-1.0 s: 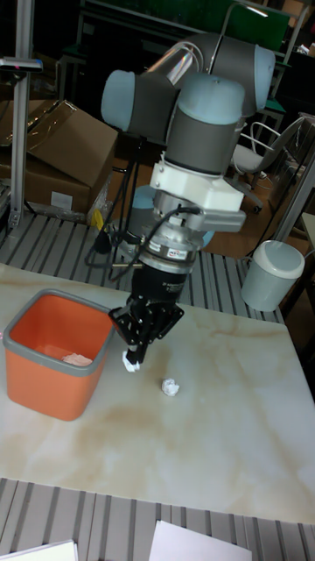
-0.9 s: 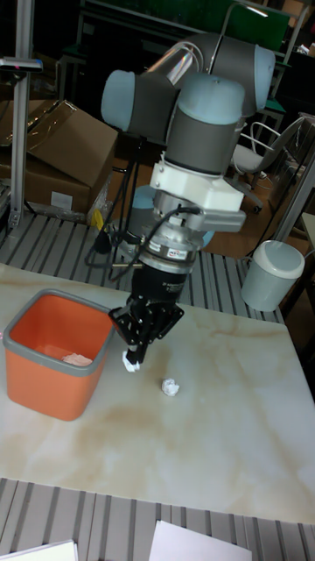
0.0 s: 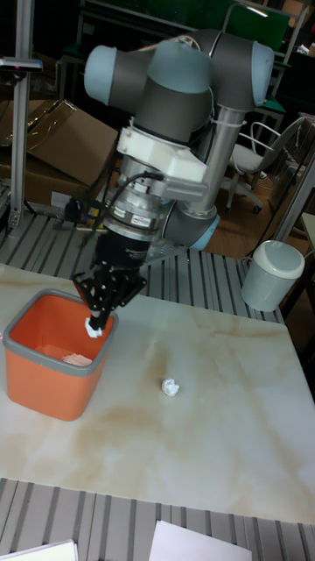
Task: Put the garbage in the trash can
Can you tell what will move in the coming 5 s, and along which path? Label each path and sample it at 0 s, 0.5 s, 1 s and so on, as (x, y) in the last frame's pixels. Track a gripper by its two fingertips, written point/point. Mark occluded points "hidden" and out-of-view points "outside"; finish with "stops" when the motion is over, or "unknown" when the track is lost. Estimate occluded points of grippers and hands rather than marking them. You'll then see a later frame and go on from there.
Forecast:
crumpled white paper ball: (170, 387) (170, 387) (170, 387) (170, 387) (170, 387) (170, 387) (170, 387) (171, 387) (172, 387) (173, 387) (171, 381)
black two-finger gripper: (94, 329)/(101, 328) (77, 336)/(101, 330) (70, 342)/(107, 332) (100, 348)/(135, 339) (129, 353)/(164, 346) (144, 357)/(178, 350) (151, 362)/(185, 354) (156, 370)/(187, 362) (160, 379)/(184, 373) (165, 389)/(182, 385) (165, 386)/(179, 382)

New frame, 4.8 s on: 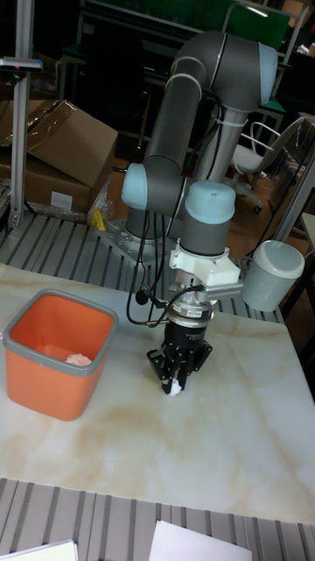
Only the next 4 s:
crumpled white paper ball: (173, 387) (168, 371) (164, 358) (135, 334) (106, 310) (91, 330) (86, 343) hidden hidden
black two-finger gripper: (167, 393)/(181, 389) (163, 375)/(175, 372) (159, 361)/(170, 359) (130, 337)/(140, 334) (101, 312)/(111, 310) (90, 317)/(103, 313) (101, 321)/(114, 317) (135, 320)/(143, 317) (156, 318)/(161, 317)

